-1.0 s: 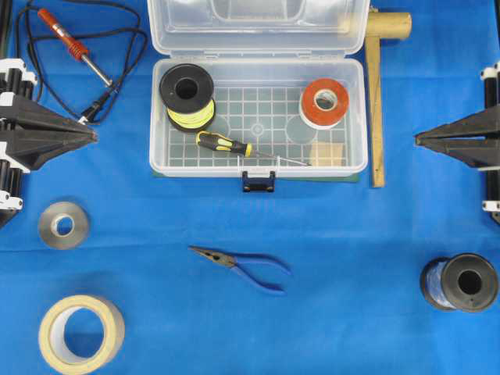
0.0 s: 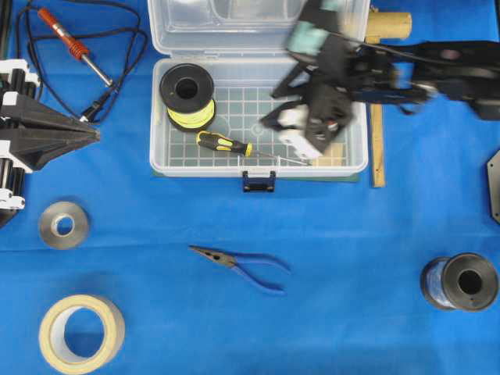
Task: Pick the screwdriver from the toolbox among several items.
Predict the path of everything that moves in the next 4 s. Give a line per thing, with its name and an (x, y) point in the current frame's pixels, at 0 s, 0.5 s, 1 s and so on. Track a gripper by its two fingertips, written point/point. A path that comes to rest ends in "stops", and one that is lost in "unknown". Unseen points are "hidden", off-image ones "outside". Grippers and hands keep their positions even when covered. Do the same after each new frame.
yellow and black screwdriver: (252, 150) (247, 149) (246, 144) (249, 134) (262, 158) (264, 220) (262, 219) stops
robot's left gripper: (92, 134)/(91, 140) (90, 133)/(90, 138) (91, 133)/(90, 139) (89, 131)/(89, 137) (89, 125)/(89, 130) stops
robot's right gripper: (262, 125)/(279, 95) (214, 134)/(239, 101) (203, 152)/(225, 120) (204, 140)/(215, 122) (213, 168)/(224, 145) (219, 228)/(231, 207) (215, 237)/(227, 219) (219, 236)/(242, 199) (254, 196)/(276, 145)

